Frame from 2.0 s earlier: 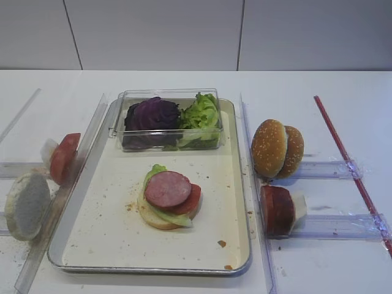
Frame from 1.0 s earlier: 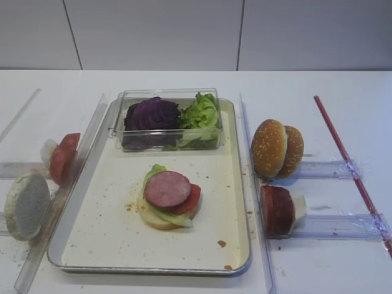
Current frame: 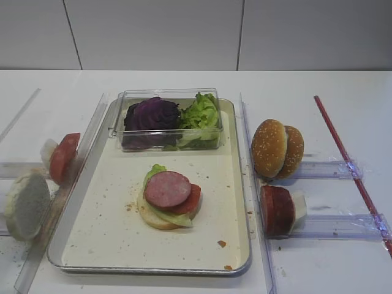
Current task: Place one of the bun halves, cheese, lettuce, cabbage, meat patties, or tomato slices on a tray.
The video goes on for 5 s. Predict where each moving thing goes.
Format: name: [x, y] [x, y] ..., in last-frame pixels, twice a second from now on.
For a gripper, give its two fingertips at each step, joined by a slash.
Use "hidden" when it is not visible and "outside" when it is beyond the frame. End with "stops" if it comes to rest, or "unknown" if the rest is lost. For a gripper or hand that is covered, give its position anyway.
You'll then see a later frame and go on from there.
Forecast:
purple cabbage leaf: [152, 115] [152, 115] [152, 115] [152, 115] [152, 115] [152, 115] [151, 114] [149, 115] [150, 111] [150, 103] [141, 93]
robot's left gripper: outside outside outside/[14, 89] [110, 89]/[137, 93] [144, 106]/[169, 109] [147, 118]/[171, 121] [155, 119]/[165, 121] [159, 125]/[161, 125] [159, 119]/[160, 119] [158, 101]/[159, 102] [149, 86]/[149, 86]

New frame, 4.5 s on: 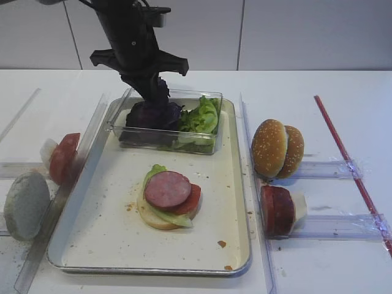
purple cabbage leaf: [150, 103] [141, 92] [127, 97] [134, 121] [155, 156] [165, 171] [165, 176] [166, 180] stops
robot's left gripper: [158, 101]/[159, 101] [147, 87]/[148, 87] [118, 89]/[118, 89] [136, 106]/[136, 106] [170, 158]/[170, 159] [169, 171]/[170, 171] [167, 170]/[172, 172] [162, 168]/[178, 174] [157, 167]/[182, 175] [144, 149]/[170, 155] [74, 106]/[102, 107]

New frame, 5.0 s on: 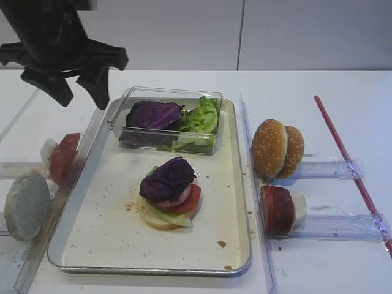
robot's left gripper: [82, 107]/[109, 109] outside/[3, 115] outside outside outside outside outside stops

